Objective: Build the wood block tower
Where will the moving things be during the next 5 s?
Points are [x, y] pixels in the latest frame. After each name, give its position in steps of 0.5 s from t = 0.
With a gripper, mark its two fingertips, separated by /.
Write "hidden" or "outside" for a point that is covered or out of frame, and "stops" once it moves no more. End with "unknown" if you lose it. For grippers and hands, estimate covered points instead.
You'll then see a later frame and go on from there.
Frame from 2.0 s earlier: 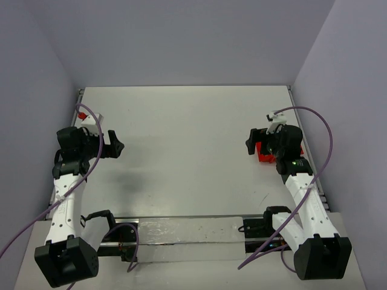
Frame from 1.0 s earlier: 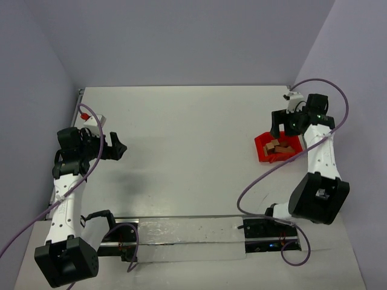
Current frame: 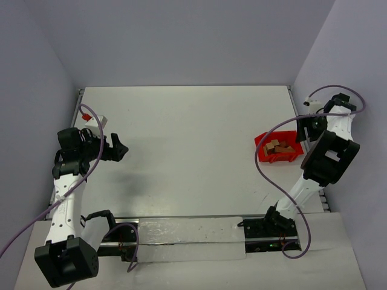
red plastic bin: [279, 146] [278, 146] [274, 145] [255, 128] [229, 130] [219, 137] [211, 139] [209, 138] [205, 142] [201, 145] [196, 144]
long reddish-brown block: [284, 150] [284, 150] [279, 148] [261, 130] [230, 138] [221, 143] [214, 145] [213, 145] [212, 144] hidden hidden
thick tan rectangular block: [265, 152] [265, 152] [260, 151] [243, 139] [219, 141] [211, 146] [206, 148] [206, 147] [204, 146] hidden hidden
small plain wood cube: [275, 143] [275, 143] [269, 142] [249, 124] [223, 127] [214, 133] [207, 135] [206, 134] [204, 135] hidden hidden
wood cube with dark marking: [270, 147] [269, 147] [264, 146] [244, 131] [221, 134] [212, 140] [206, 142] [206, 141] [204, 141] hidden hidden
short orange-brown block: [284, 144] [283, 144] [277, 142] [258, 121] [231, 122] [223, 127] hidden hidden hidden hidden hidden
dark arch block: hidden hidden [265, 151] [249, 136] [227, 133] [218, 139] [211, 141] [211, 138] [210, 138] hidden hidden
flat light-brown block: [290, 149] [289, 148] [284, 145] [265, 125] [239, 126] [229, 131] [220, 134] [219, 134] hidden hidden hidden
right gripper: [299, 142]/[313, 141] [295, 144]/[299, 143] [289, 142]/[292, 141] [269, 121]/[273, 120] [242, 120]/[246, 119] [230, 126]/[233, 125] [218, 131]/[221, 130] [215, 133]/[218, 132] [208, 144]/[211, 143] [200, 154]/[203, 152] [195, 151]/[199, 150]

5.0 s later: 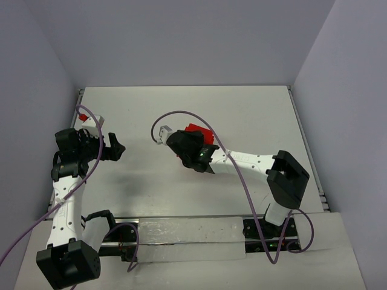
red plastic bin: [196, 144] [196, 144] [196, 135] [194, 144] [194, 141] [203, 125] [203, 128] [248, 145] [277, 143] [281, 136] [278, 119]
right gripper: [195, 151]/[199, 150] [195, 137]/[199, 139] [195, 128]/[199, 128] [191, 136]/[195, 137] [191, 134]/[194, 135] [205, 119]/[208, 120] [208, 120]/[212, 121] [259, 133]/[262, 133] [292, 134]/[295, 132] [296, 133]/[300, 132] [292, 119]/[296, 118]

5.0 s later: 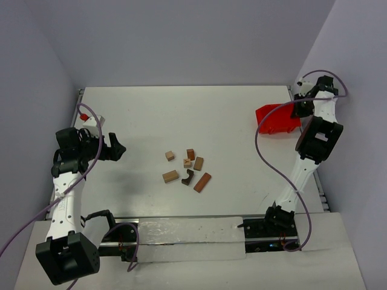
red plastic bin: [278, 118] [271, 114] [267, 113] stops
long reddish-brown block: [202, 182] [202, 182] [202, 182] [202, 182] [202, 182] [202, 182] [202, 182] hidden [200, 176] [193, 149] [193, 143]
left gripper: [111, 133]/[97, 134] [112, 133]/[97, 134] [112, 133]/[97, 134] [112, 133]/[97, 134] [112, 133]/[97, 134] [112, 134]/[97, 134] [112, 134]/[97, 134] [112, 134]/[97, 134] [112, 132]/[98, 132] [110, 126]/[96, 126] [110, 125]/[96, 125]
right gripper: [292, 118]/[296, 117] [285, 114]/[290, 114] [280, 111]/[289, 111] [262, 123]/[268, 122] [229, 151]/[228, 144] [222, 178]/[218, 168] [220, 181]/[216, 172] [217, 183]/[212, 174] [210, 174]/[207, 168] [194, 152]/[195, 145] [192, 146]/[194, 139]

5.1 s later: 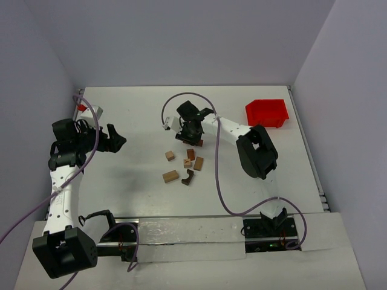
long reddish-brown block: [193, 142] [191, 157] [190, 172] [189, 165] [189, 154] stops
wood cube with dark marking: [187, 163] [182, 177] [177, 191] [175, 197] stops
short orange-brown block: [190, 155] [186, 168] [182, 182] [180, 187] stops
dark arch block: [188, 177] [189, 185] [189, 192] stops
flat light-brown block: [198, 164] [200, 175] [202, 185] [203, 190] stops
left gripper: [109, 124]/[96, 125] [108, 122]/[94, 123] [106, 119]/[93, 122] [100, 116]/[88, 120] [95, 112]/[83, 118] [95, 112]/[83, 118] [96, 112]/[84, 118] [97, 112]/[85, 117] [114, 121]/[102, 124] [150, 137]/[137, 137] [166, 141]/[153, 140]
right gripper: [192, 145]/[194, 138] [190, 160]/[192, 153] [189, 176]/[191, 169] [186, 167]/[192, 161] [185, 155]/[193, 152] [184, 153]/[193, 153] [184, 152]/[193, 152] [180, 152]/[195, 151] [187, 148]/[207, 147] [214, 139]/[229, 138] [220, 141]/[233, 140]

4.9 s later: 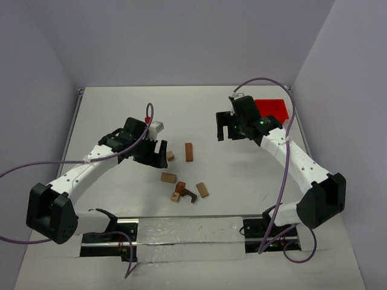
thick tan rectangular block: [169, 178] [169, 178] [169, 178] [169, 178] [169, 178] [169, 176] [179, 159] [188, 148] [187, 152] [189, 147] [188, 146]
left gripper: [164, 141]/[152, 140] [168, 142]/[155, 142] [174, 149]/[161, 147] [181, 152]/[168, 150] [182, 153]/[170, 151] [182, 153]/[172, 151] [189, 142]/[181, 138] [197, 137]/[191, 131] [201, 144]/[198, 136] [204, 139]/[200, 132] [204, 140]/[201, 133]
right gripper: [220, 141]/[233, 140] [218, 141]/[232, 140] [217, 141]/[231, 140] [217, 141]/[230, 140] [217, 141]/[230, 140] [217, 141]/[230, 140] [217, 141]/[231, 140] [223, 139]/[239, 137] [233, 134]/[250, 134] [236, 132]/[252, 133] [237, 131]/[254, 132]

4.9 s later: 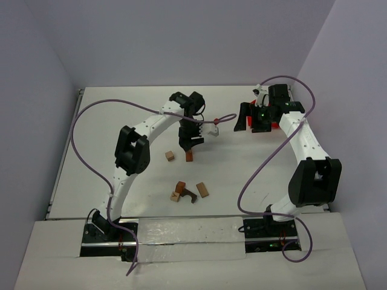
left gripper: [204, 140]/[201, 132] [205, 142]/[202, 134] [206, 144]/[204, 136] [206, 144]/[204, 136] [207, 145]/[204, 137] [207, 146]/[204, 137] [207, 149]/[205, 137] [206, 147]/[204, 136] [182, 115]/[172, 105] [167, 125]/[157, 119] [174, 131]/[167, 126]

